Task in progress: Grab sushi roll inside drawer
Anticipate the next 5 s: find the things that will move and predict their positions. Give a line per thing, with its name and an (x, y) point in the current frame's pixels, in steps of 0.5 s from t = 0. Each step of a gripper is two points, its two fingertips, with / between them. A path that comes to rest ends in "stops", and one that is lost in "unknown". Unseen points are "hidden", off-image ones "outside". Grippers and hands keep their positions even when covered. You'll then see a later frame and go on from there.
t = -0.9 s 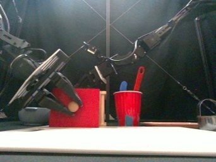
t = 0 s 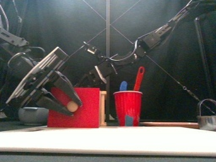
left gripper: (81, 105)/(72, 115) (80, 107)/(63, 126) (81, 105)/(63, 125) (82, 98)/(61, 123) (65, 71)/(46, 99) (51, 28)/(46, 60) (59, 36)/(59, 57) (61, 39)/(64, 56) (60, 39)/(64, 54) (61, 37)/(65, 52) (61, 39)/(64, 52)
right gripper: (73, 89)/(75, 90) (73, 89)/(75, 90) (73, 89)/(75, 90) (73, 89)/(75, 90) (73, 89)/(75, 90) (72, 89)/(75, 90) (74, 66)/(76, 68) (90, 52)/(92, 54) (107, 49)/(109, 51) (110, 50)/(112, 52) (97, 61)/(100, 64)

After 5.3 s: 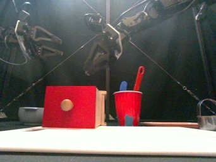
left gripper: (61, 42)/(62, 53) (60, 44)/(62, 55) (58, 50)/(59, 60) (57, 58)/(56, 67) (57, 60)/(55, 69) stops
right gripper: (84, 71)/(88, 75) (79, 83)/(83, 87) (76, 88)/(81, 91) (75, 91)/(81, 94) (76, 96)/(82, 99) (76, 101)/(82, 104) (76, 104)/(81, 106) (75, 105)/(81, 107) (76, 104)/(81, 106) (77, 108)/(82, 110) (79, 111)/(82, 113)

